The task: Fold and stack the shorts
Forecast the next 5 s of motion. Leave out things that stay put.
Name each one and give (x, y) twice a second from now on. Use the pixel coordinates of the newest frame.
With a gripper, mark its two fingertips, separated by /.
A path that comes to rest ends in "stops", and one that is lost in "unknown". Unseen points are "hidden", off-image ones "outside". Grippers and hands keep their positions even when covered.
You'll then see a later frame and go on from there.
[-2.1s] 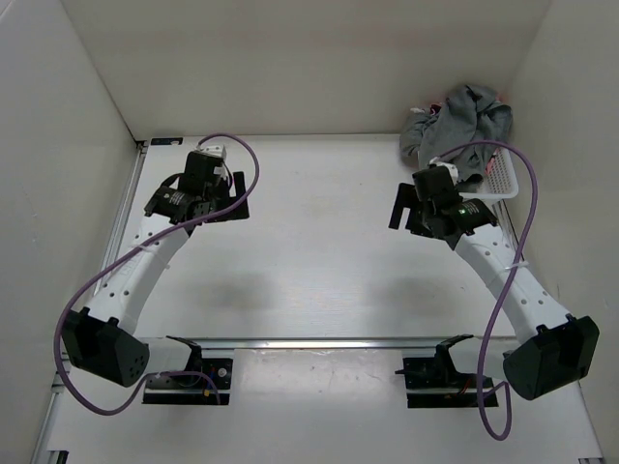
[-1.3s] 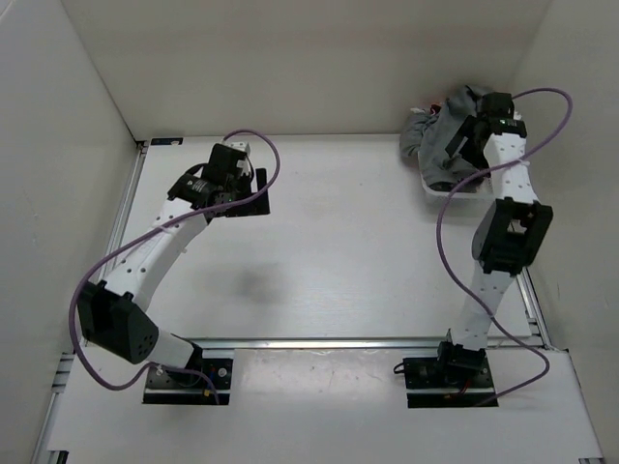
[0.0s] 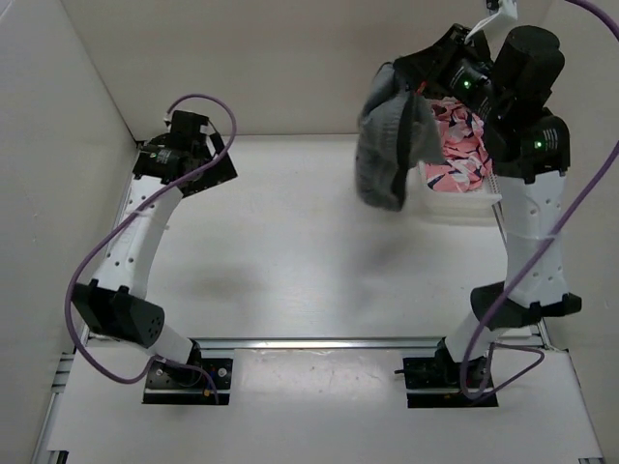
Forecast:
grey shorts: (392, 133) (303, 276) (301, 278) (298, 277) (310, 232) (320, 223) (321, 222) (318, 215) (310, 203) (283, 212) (291, 249)
robot's left gripper: (197, 189)/(230, 176) (200, 212)/(231, 199) (225, 299)/(253, 283) (246, 292)/(246, 292) (245, 233)/(267, 222) (201, 255)/(227, 238) (215, 270)/(233, 254) (226, 256)/(226, 256) (201, 194)/(201, 194) (132, 157)/(132, 157) (140, 163)/(140, 163)
robot's right gripper: (398, 60)/(398, 60) (392, 172)/(416, 182) (358, 273)/(385, 278) (338, 314)/(358, 311) (364, 241)/(376, 241) (384, 249)/(413, 260) (377, 248)/(392, 267) (375, 242)/(375, 242) (375, 198)/(375, 198) (415, 159)/(415, 159) (422, 195)/(422, 195)

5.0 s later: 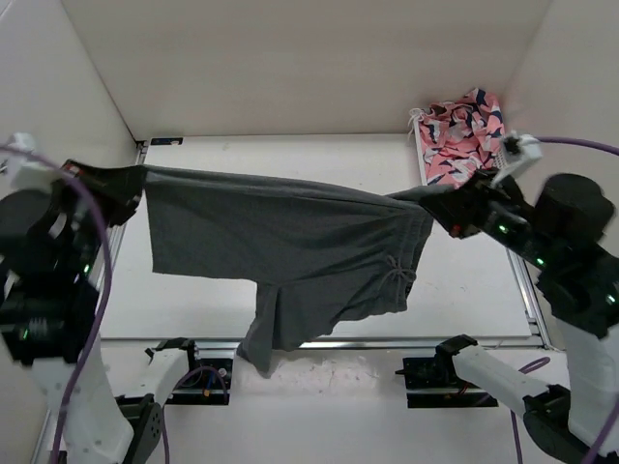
grey shorts: (290, 249) (303, 251) (304, 251) (304, 251) (301, 249) (296, 244) (296, 244) (297, 241) (300, 234) (303, 228) (304, 234)
robot's left gripper: (141, 162)/(141, 162) (199, 172)/(222, 156) (220, 257)/(247, 246) (244, 296)/(256, 291) (237, 268)/(237, 268) (208, 260)/(235, 248) (225, 321)/(251, 302) (248, 315)/(248, 315) (224, 240)/(224, 240) (220, 272)/(220, 272) (221, 270)/(221, 270)
robot's right gripper: (422, 195)/(422, 195) (360, 182)/(387, 189) (380, 244)/(407, 256) (367, 263)/(384, 281) (375, 263)/(375, 263) (377, 252)/(396, 267) (385, 254)/(404, 270) (378, 265)/(388, 276) (385, 222)/(385, 222) (392, 242)/(395, 244) (390, 249)/(399, 256)

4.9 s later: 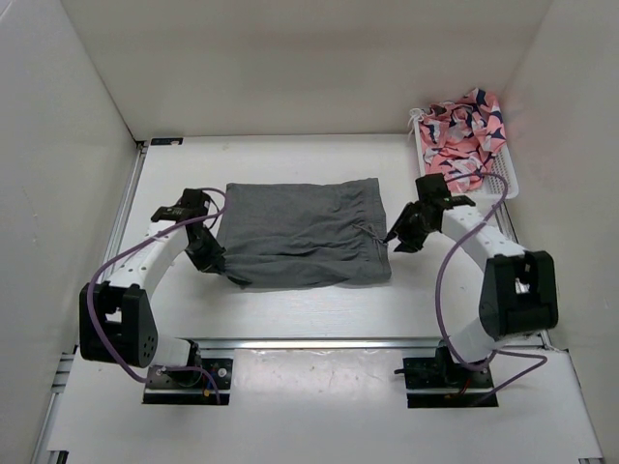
grey shorts: (304, 234) (304, 234) (303, 235) (301, 228) (301, 228) (301, 229) (301, 229) (301, 227) (303, 217) (317, 166) (333, 213)
robot's left gripper: (221, 270)/(221, 270) (225, 271)/(225, 271) (226, 270)/(226, 270) (227, 268)/(227, 268) (227, 268)/(227, 268) (227, 267)/(227, 267) (228, 266)/(228, 266) (229, 267)/(229, 267) (230, 264)/(230, 264) (218, 128)/(218, 128) (230, 255)/(233, 253)
robot's right gripper: (385, 241)/(394, 248) (386, 265)/(404, 275) (381, 268)/(381, 268) (376, 224)/(376, 224) (368, 217)/(388, 225) (384, 244)/(406, 257) (370, 260)/(391, 273) (370, 255)/(379, 261) (379, 248)/(379, 248) (391, 116)/(391, 116) (399, 248)/(404, 251)

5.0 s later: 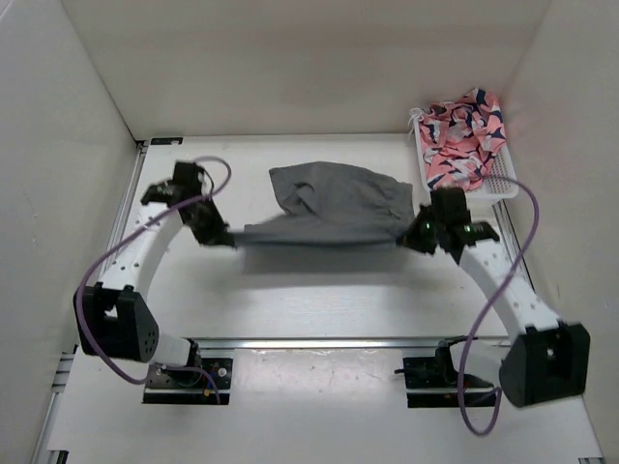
grey shorts: (334, 210) (331, 239) (331, 247) (331, 247) (313, 244) (311, 244) (308, 245) stops
robot's left gripper: (230, 243)/(231, 242) (232, 232)/(240, 228) (272, 214)/(289, 209) (280, 214)/(280, 214) (232, 181)/(239, 177) (213, 214)/(233, 206) (236, 218)/(236, 218) (213, 235)/(226, 230) (213, 276)/(233, 265) (232, 333)/(253, 320) (234, 329)/(252, 316)
robot's right gripper: (400, 241)/(401, 242) (418, 280)/(418, 280) (405, 239)/(407, 241) (390, 234)/(400, 240) (370, 235)/(383, 241) (371, 232)/(387, 238) (373, 228)/(389, 234) (377, 229)/(394, 235) (389, 253)/(413, 265) (382, 288)/(400, 305) (391, 287)/(391, 287)

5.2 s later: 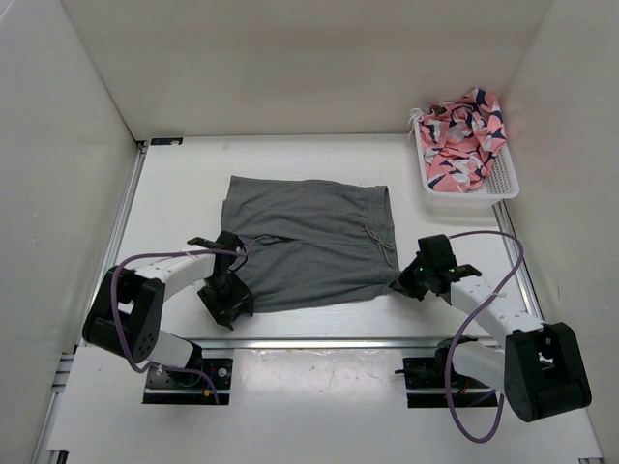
grey shorts: (307, 245) (307, 246) (307, 246) (310, 241) (311, 224) (309, 211) (309, 203) (309, 202) (309, 201) (309, 205) (309, 208)
robot's left gripper: (232, 327)/(250, 314) (224, 317)/(241, 301) (224, 333)/(240, 319) (234, 317)/(234, 317) (223, 234)/(223, 234) (226, 174)/(226, 174) (223, 184)/(241, 172) (220, 220)/(240, 208) (238, 212)/(238, 212) (227, 226)/(234, 223) (221, 226)/(233, 221)
robot's right gripper: (393, 285)/(393, 285) (394, 286)/(394, 286) (395, 286)/(395, 286) (398, 287)/(398, 287) (404, 249)/(404, 249) (388, 191)/(388, 191) (379, 167)/(402, 180) (388, 203)/(410, 219) (389, 213)/(389, 213) stops

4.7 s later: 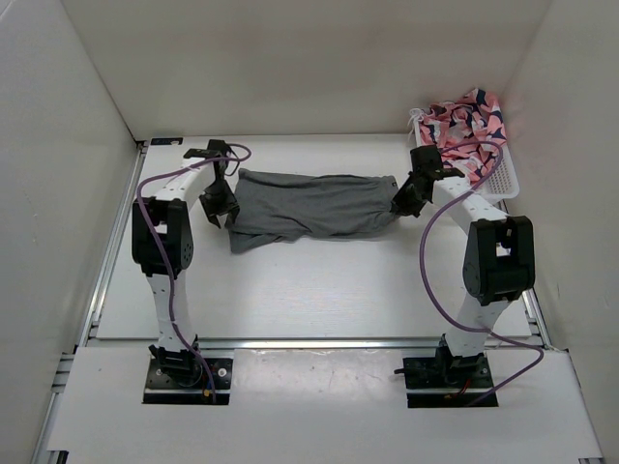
grey shorts: (309, 208) (309, 208) (309, 210) (313, 213) (313, 215) (314, 239) (313, 246) (312, 245) (315, 241) (302, 243) (284, 250)
robot's left gripper: (220, 226)/(232, 222) (227, 224)/(230, 223) (224, 217)/(224, 217) (227, 264)/(254, 253) (243, 257)/(244, 257) (230, 276)/(231, 276) (218, 263)/(247, 250) (211, 255)/(240, 242) (219, 268)/(240, 257) (242, 259)/(242, 259) (241, 260)/(243, 258)
robot's right gripper: (394, 211)/(394, 211) (394, 211)/(394, 211) (395, 210)/(395, 210) (390, 209)/(405, 220) (395, 220)/(395, 220) (406, 260)/(406, 260) (394, 264)/(418, 283) (390, 254)/(394, 259) (404, 238)/(406, 240) (351, 203)/(353, 203) (259, 231)/(280, 222)

